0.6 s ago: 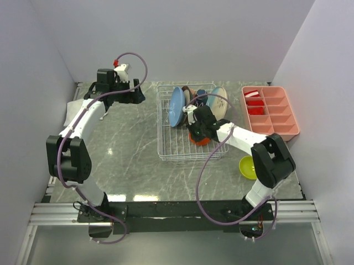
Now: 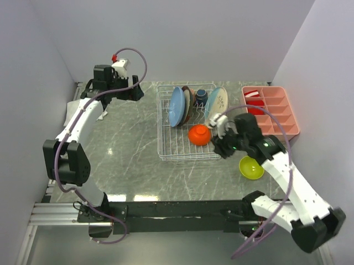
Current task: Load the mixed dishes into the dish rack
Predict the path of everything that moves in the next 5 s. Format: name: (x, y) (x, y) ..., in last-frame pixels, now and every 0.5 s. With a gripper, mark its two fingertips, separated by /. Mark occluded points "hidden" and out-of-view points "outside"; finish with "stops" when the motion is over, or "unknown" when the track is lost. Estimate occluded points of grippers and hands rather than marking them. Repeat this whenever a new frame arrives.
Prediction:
yellow-green bowl: (251, 167) (251, 167) (251, 167) (250, 158) (233, 132) (191, 128) (171, 131) (169, 135) (170, 136) (170, 136) (173, 137)
robot's left gripper: (128, 92)/(143, 94) (127, 90)/(143, 92) (128, 89)/(144, 92) (128, 89)/(144, 92) (130, 86)/(145, 88) (129, 81)/(145, 82) (129, 83)/(145, 84) (129, 85)/(145, 86) (131, 87)/(146, 88) (132, 90)/(147, 91) (134, 90)/(149, 91)
robot's right gripper: (214, 151)/(219, 144) (241, 175)/(246, 170) (241, 174)/(245, 170) (244, 172)/(244, 172) (230, 134)/(230, 134) (188, 124)/(188, 124) (174, 131)/(174, 131) (171, 133)/(171, 133) (170, 138)/(170, 138) (171, 137)/(171, 137) (182, 143)/(184, 144)

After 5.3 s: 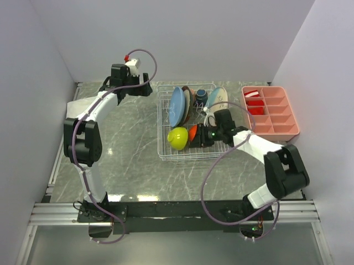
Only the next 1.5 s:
yellow-green bowl: (178, 138) (183, 147) stops
robot's left gripper: (137, 89)/(152, 91) (137, 89)/(153, 90) (125, 75)/(143, 77) (116, 84)/(134, 85)
robot's right gripper: (190, 146)/(192, 145) (192, 132)/(197, 128) (232, 96)/(250, 98) (238, 104)/(259, 105)

